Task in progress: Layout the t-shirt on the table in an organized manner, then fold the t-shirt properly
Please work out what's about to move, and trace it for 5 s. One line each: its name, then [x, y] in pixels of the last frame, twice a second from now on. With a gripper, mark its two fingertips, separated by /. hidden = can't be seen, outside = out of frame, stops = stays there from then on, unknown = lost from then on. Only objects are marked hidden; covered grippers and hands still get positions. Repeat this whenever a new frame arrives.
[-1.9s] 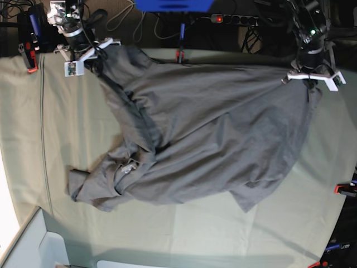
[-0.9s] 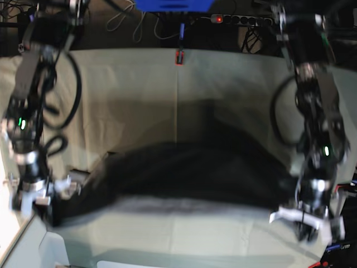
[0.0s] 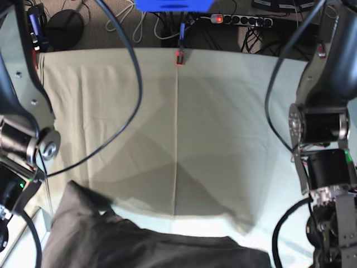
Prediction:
grey t-shirt: [151, 260] [157, 218] [161, 178] [164, 154] [167, 141] [170, 136] [172, 133] [175, 131] [178, 129] stops
robot's left gripper: outside [294, 261]/[293, 262] [278, 154]/[277, 154] [277, 116]/[276, 116] [278, 93]/[277, 93] [291, 98]/[290, 98] [290, 77]/[289, 77] [284, 71]/[283, 72] [291, 67]/[271, 73] [291, 71]/[271, 77] [291, 73]/[271, 79]
robot's right gripper: outside [31, 242]/[29, 242] [39, 128]/[38, 128] [53, 90]/[52, 90] [46, 69]/[45, 69] [52, 61]/[51, 60] [52, 60]/[51, 60] [39, 62]/[31, 60] [80, 108]/[64, 110] [113, 115]/[98, 118] [97, 117]/[85, 119]

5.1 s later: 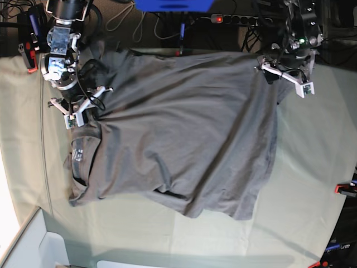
grey t-shirt: [178, 128] [178, 128] [178, 128] [178, 128] [178, 128] [175, 133] [174, 133] [170, 133] [166, 133] stops
robot's left gripper: [291, 73]/[271, 79] [300, 72]/[280, 79] [296, 74]/[293, 75] [294, 74]/[293, 75] [293, 74]/[292, 74] [292, 74]/[292, 74] [292, 77]/[292, 77] [292, 77]/[292, 77] [292, 77]/[292, 77] [286, 78]/[285, 79] [294, 75]/[277, 84]
robot's right gripper: [95, 117]/[87, 119] [88, 107]/[79, 108] [85, 120]/[72, 123] [101, 129]/[88, 133] [95, 128]/[88, 130] [75, 134]/[72, 134] [78, 127]/[68, 130] [72, 124]/[61, 126] [36, 132]/[32, 132] [36, 119]/[24, 118] [48, 101]/[32, 101]

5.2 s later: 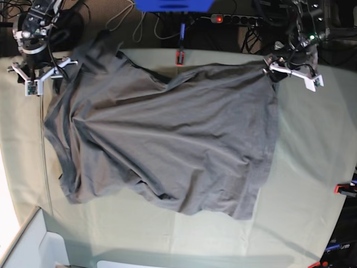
grey t-shirt: [166, 133] [166, 133] [166, 132] [164, 131] [164, 132] [164, 137] [164, 142] [169, 170] [168, 210] [150, 251] [152, 257]
robot's left gripper: [291, 69]/[275, 77] [284, 75]/[283, 75] [299, 88]/[298, 88] [303, 88]/[302, 89] [303, 88]/[302, 89] [303, 88]/[302, 88] [313, 120]/[313, 121] [319, 185]/[319, 185] outside outside outside
robot's right gripper: [58, 93]/[41, 94] [75, 77]/[58, 79] [83, 63]/[67, 64] [62, 68]/[47, 68] [63, 66]/[49, 64] [52, 67]/[51, 67] [36, 110]/[35, 110] [41, 171]/[40, 171] outside outside outside

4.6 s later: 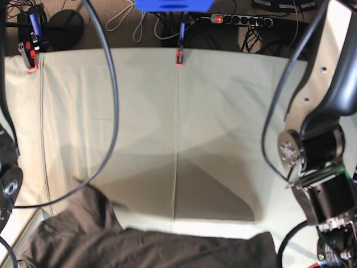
grey t-shirt: [145, 257] [153, 257] [149, 203] [150, 176] [154, 170] [158, 169] [158, 169] [158, 169] [158, 167] [156, 161] [156, 157]
robot's left gripper: outside outside [291, 202]/[291, 203] [314, 163]/[313, 163] [307, 130]/[306, 131] [305, 129]/[304, 129] [304, 130]/[303, 130] [304, 129]/[304, 130] [304, 129]/[303, 130] [303, 128]/[303, 128] [303, 116]/[303, 116]
robot's right gripper: outside outside [33, 173]/[32, 173] [20, 134]/[19, 134] [36, 123]/[34, 123] [28, 144]/[16, 146] [74, 107]/[55, 110] [85, 104]/[66, 107] [73, 94]/[72, 94] [68, 76]/[67, 76] [72, 62]/[71, 62]

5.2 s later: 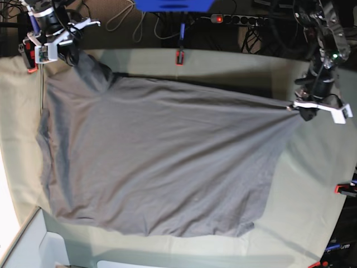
grey t-shirt: [156, 155] [156, 151] [157, 161] [159, 173] [160, 176] stops
robot's left gripper: [308, 116]/[308, 117] [312, 116]/[311, 117] [312, 140]/[311, 140] [307, 161]/[306, 162] [301, 162]/[301, 163] [300, 165]/[299, 166] [309, 162]/[289, 178] [301, 126]/[282, 140] [293, 132]/[275, 145] [287, 137]/[286, 137] [288, 137]/[287, 138]
robot's right gripper: [75, 62]/[74, 62] [64, 62]/[63, 62] [59, 119]/[58, 119] [66, 164]/[66, 164] [80, 185]/[79, 185] [97, 184]/[96, 184] [80, 179]/[64, 182] [81, 142]/[65, 147] [71, 131]/[54, 135] [51, 135]/[36, 138] [54, 129]/[40, 130]

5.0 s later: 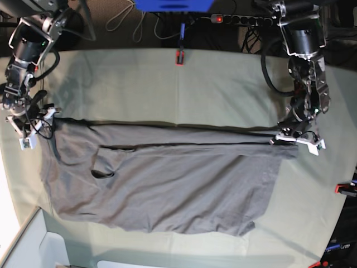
grey t-shirt: [160, 176] [160, 175] [155, 176] [155, 143] [156, 129] [158, 126] stops
robot's left gripper: [288, 137]/[287, 138] [296, 149]/[295, 150] [294, 159]/[293, 160] [290, 102]/[289, 102] [294, 77]/[293, 77] [295, 78]/[294, 79] [308, 88]/[293, 94] [311, 149]/[296, 159] [283, 180]/[267, 185] [280, 169]/[264, 172] [271, 171]/[270, 171]
robot's right gripper: [54, 129]/[40, 130] [41, 132]/[39, 132] [24, 136]/[22, 137] [26, 93]/[24, 94] [30, 76]/[28, 76] [35, 69]/[33, 69] [25, 73]/[14, 74] [16, 95]/[5, 95] [16, 100]/[5, 99] [24, 113]/[12, 113] [49, 149]/[38, 150]

